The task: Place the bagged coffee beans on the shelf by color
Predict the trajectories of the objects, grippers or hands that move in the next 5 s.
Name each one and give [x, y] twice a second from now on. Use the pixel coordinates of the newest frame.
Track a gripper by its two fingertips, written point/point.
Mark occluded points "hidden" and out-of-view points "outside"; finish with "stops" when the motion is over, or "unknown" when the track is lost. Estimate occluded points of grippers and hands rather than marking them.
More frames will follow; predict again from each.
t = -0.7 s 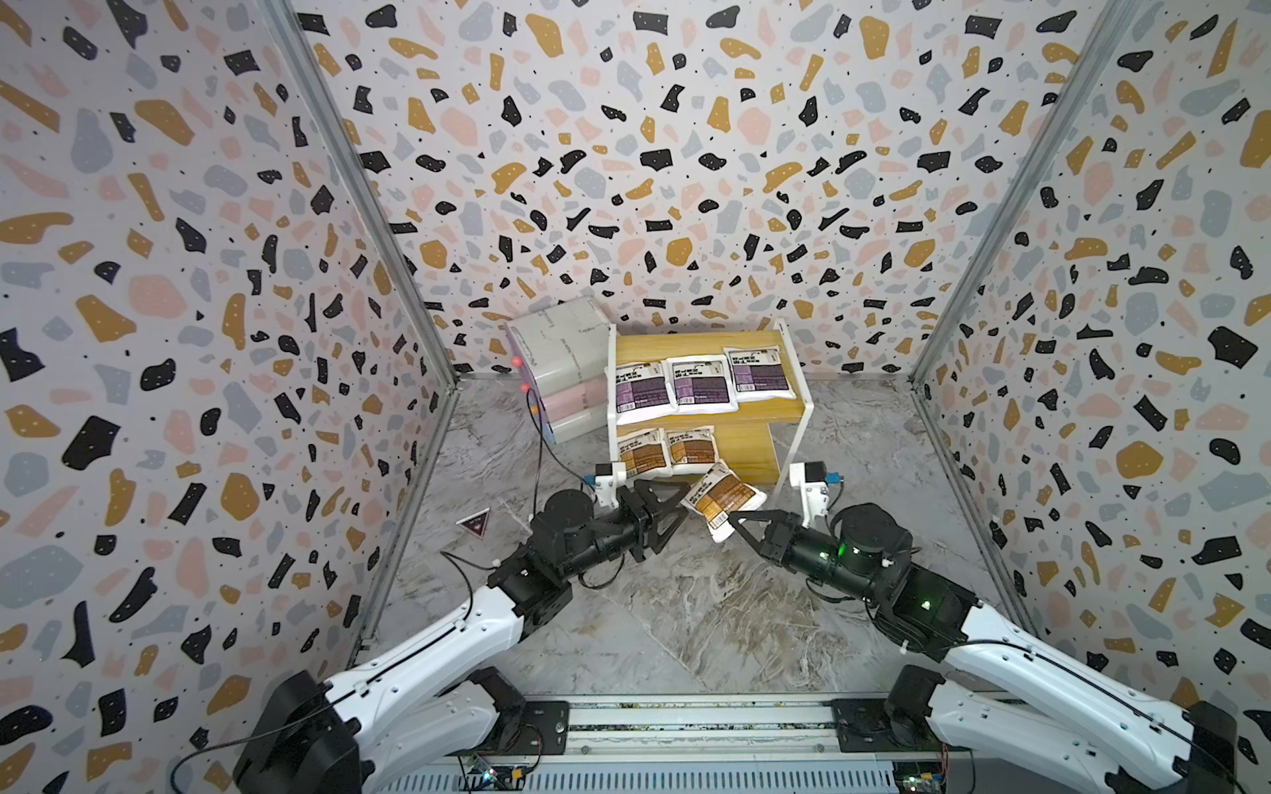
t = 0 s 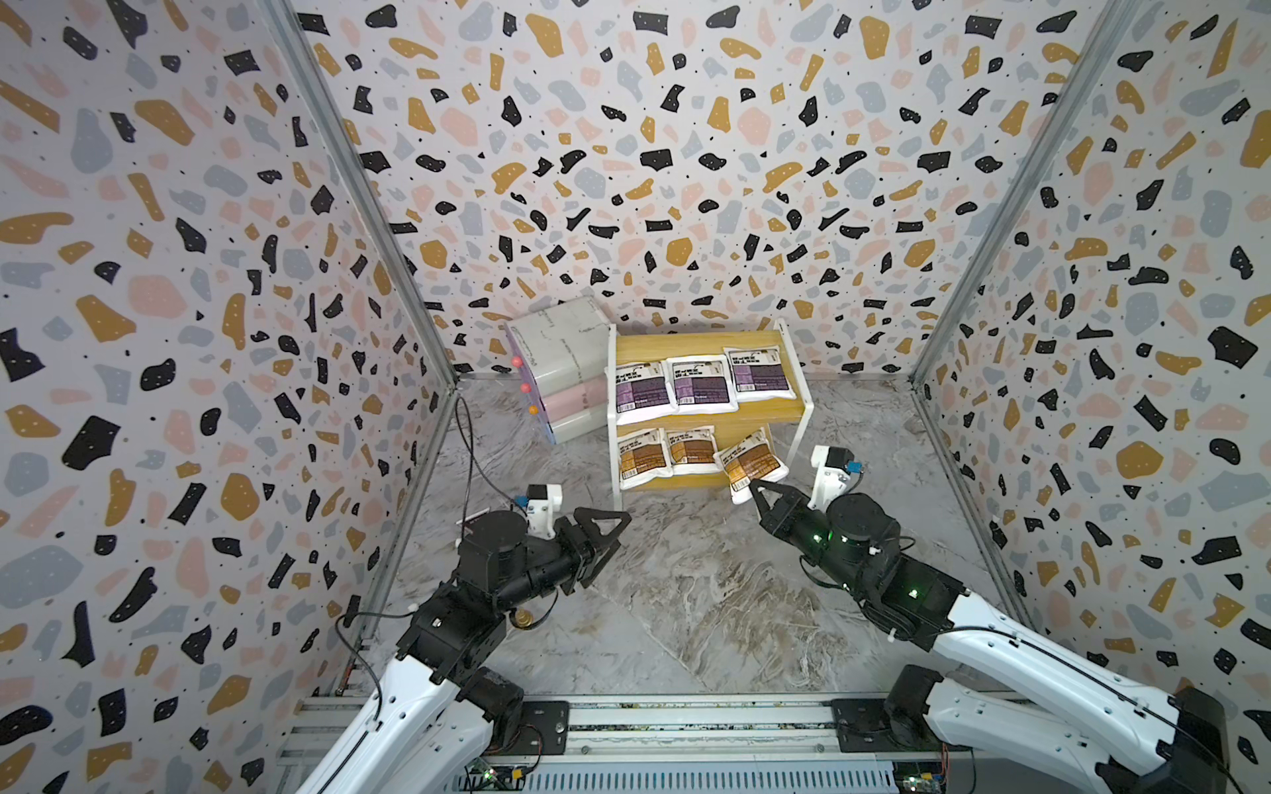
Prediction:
left gripper: [630, 516]/[618, 544] [624, 534]/[609, 561] [619, 547]/[602, 574] [617, 551]/[599, 578] [612, 548]/[595, 576] [601, 535]/[588, 563] [586, 523]/[581, 552] [571, 503]/[573, 535] [555, 493]/[559, 527] stops
right gripper: [755, 480]/[751, 488] [745, 463]/[741, 470] [741, 448]/[736, 456] [746, 448]/[742, 462] [761, 456]/[760, 482] [799, 465]/[799, 492] [828, 467]/[826, 491] [840, 483]/[836, 511] [843, 499]/[839, 527] stops

